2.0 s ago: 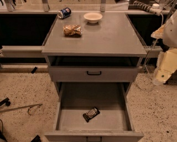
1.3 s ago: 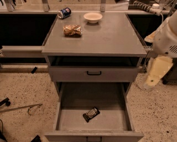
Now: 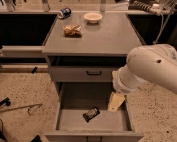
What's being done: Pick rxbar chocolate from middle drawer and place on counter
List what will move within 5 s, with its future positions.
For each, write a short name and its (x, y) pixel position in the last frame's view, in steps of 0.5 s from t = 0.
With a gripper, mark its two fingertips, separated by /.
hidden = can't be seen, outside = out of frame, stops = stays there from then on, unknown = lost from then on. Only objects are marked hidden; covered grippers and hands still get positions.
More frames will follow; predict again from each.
robot gripper with yellow fingers: (111, 111)/(113, 73) (106, 113)/(106, 80) (102, 116)/(102, 87) (101, 117)/(101, 88) (98, 121)/(98, 93) (95, 123)/(97, 96) (94, 125)/(98, 98) (95, 125)/(100, 100) (95, 126)/(102, 103) (94, 126)/(101, 103) (91, 128)/(97, 105)

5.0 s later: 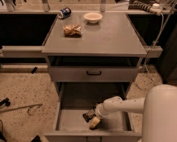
black rxbar chocolate bar: (91, 115) (91, 115) (91, 115) (91, 115) (91, 115) (90, 114) (90, 113) (93, 112) (95, 106) (99, 101) (104, 102)
robot gripper with yellow fingers: (91, 128)/(97, 105) (89, 128)/(95, 103) (89, 128)/(95, 103) (87, 127)/(92, 104) (87, 126)/(92, 106) (87, 122)/(90, 108) (87, 120)/(89, 110) (88, 118)/(91, 108) (91, 112)/(93, 101) (95, 106)/(98, 95) (98, 106)/(102, 96)

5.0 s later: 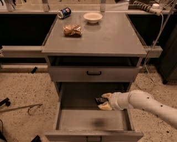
black rxbar chocolate bar: (104, 102) (110, 94) (116, 80) (118, 68) (118, 53) (117, 37) (111, 22) (105, 22) (98, 23) (102, 31) (103, 37)
robot gripper with yellow fingers: (98, 106)/(102, 96) (104, 100)/(108, 88) (109, 86)/(114, 73) (109, 74)/(114, 60) (109, 60)/(114, 46) (109, 44)/(114, 30) (104, 28)/(110, 14) (99, 28)/(103, 15) (93, 27)/(97, 16) (97, 34)/(100, 24) (98, 40)/(102, 31)

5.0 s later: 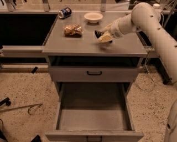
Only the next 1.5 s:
black rxbar chocolate bar: (103, 37) (104, 40) stops

